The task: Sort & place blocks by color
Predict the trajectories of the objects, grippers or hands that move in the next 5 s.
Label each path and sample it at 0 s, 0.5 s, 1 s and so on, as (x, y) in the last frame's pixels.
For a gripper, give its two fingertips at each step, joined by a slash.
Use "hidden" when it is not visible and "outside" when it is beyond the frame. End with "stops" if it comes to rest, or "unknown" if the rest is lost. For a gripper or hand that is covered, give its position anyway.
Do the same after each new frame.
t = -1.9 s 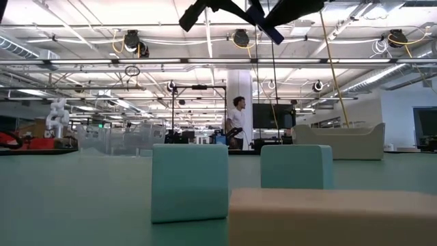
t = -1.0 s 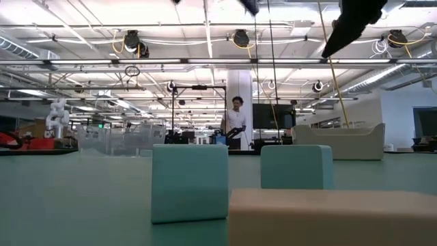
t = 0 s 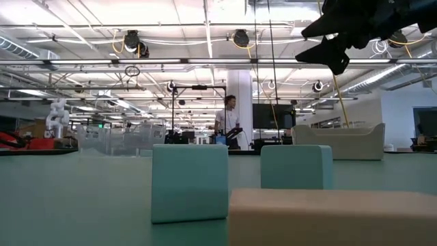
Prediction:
lime green block: hidden hidden hidden hidden hidden hidden hidden hidden (251, 157) (249, 150) (245, 105)
robot's right gripper: (304, 33)/(299, 56) (298, 15)/(293, 41) (292, 44)/(288, 66) (291, 84)/(286, 97) (302, 116)/(287, 123) (292, 152)/(270, 149) (279, 178)/(261, 168) (266, 166)/(254, 161) (259, 170)/(258, 170) (256, 166)/(256, 166) (244, 110)/(244, 112)

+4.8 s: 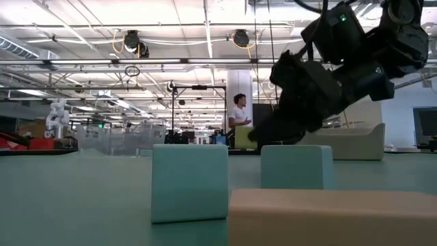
lime green block: (247, 138) (242, 55) (250, 10) (254, 14) (276, 100) (302, 121) (308, 126) (318, 130) (327, 133) hidden hidden
robot's left gripper: outside outside (124, 1)/outside (165, 8)/outside (174, 24)/(185, 13) (178, 39)/(191, 30) (179, 48)/(192, 41) (181, 50)/(194, 40) (181, 45)/(194, 32) (196, 21)/outside outside
robot's right gripper: (251, 144)/(251, 146) (242, 55)/(242, 59) (257, 1)/(257, 5) (257, 11)/(258, 14) (279, 99)/(280, 100) (303, 120)/(306, 120) (313, 129)/(319, 129) (308, 116)/(322, 117) (324, 126)/(341, 129) (299, 94)/(311, 107) (296, 18)/(292, 49)

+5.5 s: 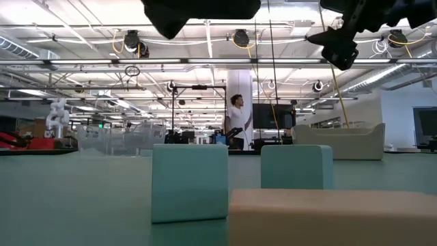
teal cube: (190, 183) (190, 181) (190, 179) (190, 176) (229, 95) (257, 29) (245, 19) (233, 10) (198, 45) (154, 90) (140, 113)
robot's left gripper: (252, 5)/outside (207, 98)/(160, 88) (214, 151)/(180, 157) (196, 171)/(171, 182) (229, 152)/(216, 158) (251, 4)/outside outside outside (207, 49)/(213, 46) (145, 93)/(154, 92) (138, 95)/(150, 94)
robot's right gripper: outside/(311, 37) (310, 25)/(303, 59) (309, 41)/(302, 73) (309, 40)/(302, 72) (309, 40)/(302, 72) (302, 48)/(298, 76) (286, 60)/(292, 80) (286, 60)/(291, 80) (278, 77)/(287, 90) (280, 90)/(290, 95) (289, 102)/(298, 103)

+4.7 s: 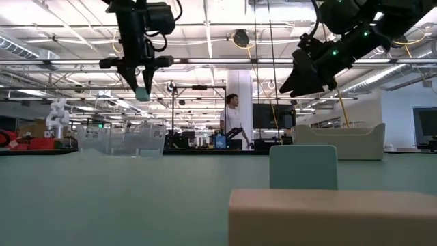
teal cube: (142, 94) (138, 125) (112, 150) stops
teal cube: (303, 173) (303, 173) (303, 173) (303, 173) (303, 173) (303, 173) (303, 173) (320, 152) (338, 132) (330, 100) (283, 53)
robot's left gripper: (140, 94)/(149, 94) (135, 105)/(147, 106) (134, 120)/(139, 120) (208, 83)/(210, 80) (221, 54)/(221, 50) (262, 56)/(261, 40) (292, 119)/(291, 103) (306, 180)/(303, 188) (320, 163)/(315, 173) (346, 94)/(351, 89) (269, 27)/(269, 22)
robot's right gripper: (281, 92)/(291, 95) (291, 106)/(301, 106) (291, 105)/(301, 106) (286, 98)/(296, 101) (285, 97)/(295, 99) (284, 96)/(295, 98) (282, 93)/(293, 96) stops

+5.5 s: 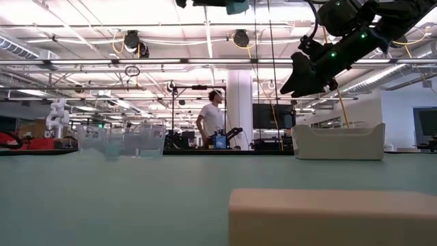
teal cube: (112, 150) (112, 150) (112, 150) (112, 150) (112, 150) (112, 150) (112, 150) (115, 150) (124, 151) stops
teal cube: (236, 5) (232, 14) (214, 50) (180, 90) (145, 116) (125, 136) (122, 137) (133, 149) (140, 150) stops
clear plastic bin: (121, 140) (121, 140) (121, 140) (121, 140) (121, 140) (121, 140) (121, 140) (126, 141) (130, 141) stops
robot's left gripper: (238, 5)/(244, 1) (232, 13)/(239, 9) (219, 45)/(227, 40) (182, 91)/(190, 89) (140, 117)/(148, 115) (123, 140)/(131, 137) (121, 141)/(130, 139) (124, 140)/(134, 136) (135, 128)/(145, 122) (159, 72)/(161, 62) (174, 22)/(167, 0)

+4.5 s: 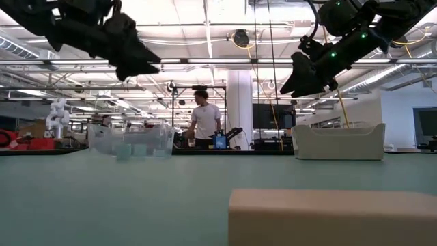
tan rectangular block: (335, 220) (335, 220) (335, 220) (335, 220) (335, 220) (335, 220) (335, 220) (335, 220) (339, 65) (261, 11) (245, 4)
robot's left gripper: (159, 72)/(161, 62) (174, 22)/(167, 0) outside outside outside (287, 77)/(260, 8) (285, 176)/(258, 225) (296, 227)/outside (311, 59)/(320, 23) outside (242, 7)/outside
robot's right gripper: (282, 93)/(293, 96) (282, 93)/(293, 96) (282, 93)/(293, 96) (282, 93)/(293, 96) (282, 93)/(293, 96) (282, 93)/(293, 96) (282, 93)/(293, 96) (282, 93)/(293, 96) (282, 93)/(293, 96) (282, 93)/(293, 96) (276, 82)/(288, 89)

